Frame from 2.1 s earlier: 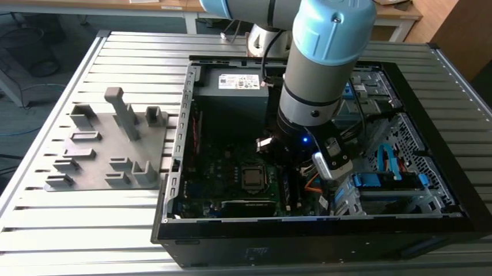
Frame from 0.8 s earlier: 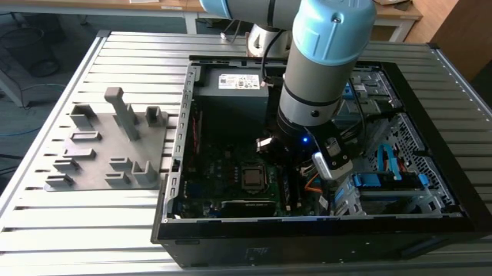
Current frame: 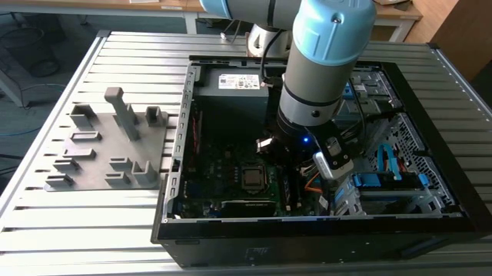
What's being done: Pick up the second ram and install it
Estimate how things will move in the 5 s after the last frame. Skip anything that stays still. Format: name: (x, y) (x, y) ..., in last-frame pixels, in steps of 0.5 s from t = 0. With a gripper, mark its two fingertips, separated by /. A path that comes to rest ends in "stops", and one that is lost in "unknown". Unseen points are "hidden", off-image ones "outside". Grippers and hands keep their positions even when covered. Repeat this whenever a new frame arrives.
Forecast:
gripper: (286, 171)/(284, 171) (286, 171)/(284, 171) (286, 172)/(284, 172) (285, 173)/(284, 173) (285, 173)/(284, 173) (287, 173)/(282, 173) (290, 170)/(281, 170) (292, 164)/(283, 164) (290, 157)/(289, 157) stops

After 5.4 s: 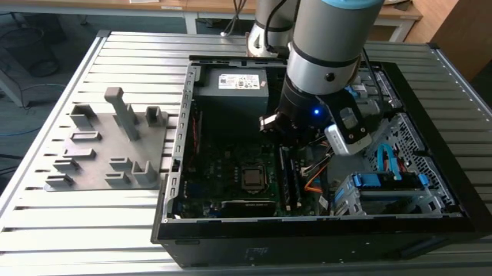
gripper: (291, 155)/(290, 155) (289, 155)/(289, 155) (288, 153)/(287, 153) (286, 150)/(286, 150) (284, 148)/(284, 148) (283, 147)/(283, 147) (282, 148)/(282, 148) (282, 148)/(282, 148) (283, 146)/(283, 146) (284, 151)/(283, 151) (285, 159)/(285, 159)

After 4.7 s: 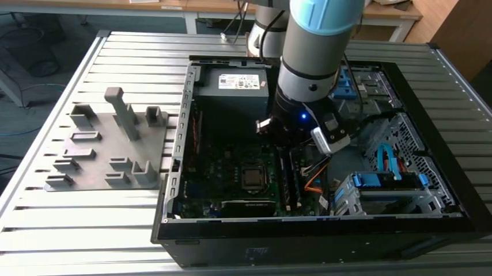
gripper: (284, 154)/(284, 154) (285, 162)/(285, 162) (286, 172)/(286, 172) (287, 178)/(286, 178) (286, 179)/(286, 179) (287, 177)/(287, 177) (288, 174)/(288, 174) (287, 167)/(287, 167) (287, 162)/(287, 162) (288, 158)/(288, 158) (288, 158)/(288, 158)

